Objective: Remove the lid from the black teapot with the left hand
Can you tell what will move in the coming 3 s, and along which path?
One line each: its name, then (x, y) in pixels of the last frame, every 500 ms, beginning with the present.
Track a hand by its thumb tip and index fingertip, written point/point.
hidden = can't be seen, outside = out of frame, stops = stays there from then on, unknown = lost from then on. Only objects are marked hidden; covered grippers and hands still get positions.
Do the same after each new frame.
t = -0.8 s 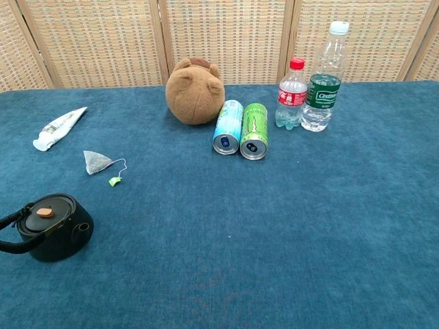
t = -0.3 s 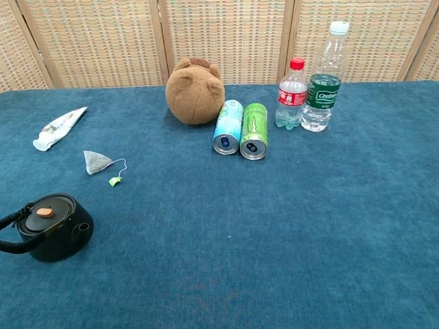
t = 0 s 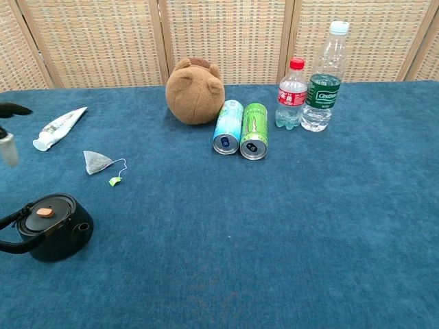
black teapot lid with wooden knob: (47, 215) (47, 215) (47, 215) (47, 215) (45, 214) (35, 182) (13, 178)
left robot hand: (0, 185)/(13, 165) (28, 206)/(45, 189) (31, 215)/(48, 199) (36, 220)/(50, 206) (38, 218)/(47, 207) (28, 184)/(35, 174) (9, 180)/(12, 170)

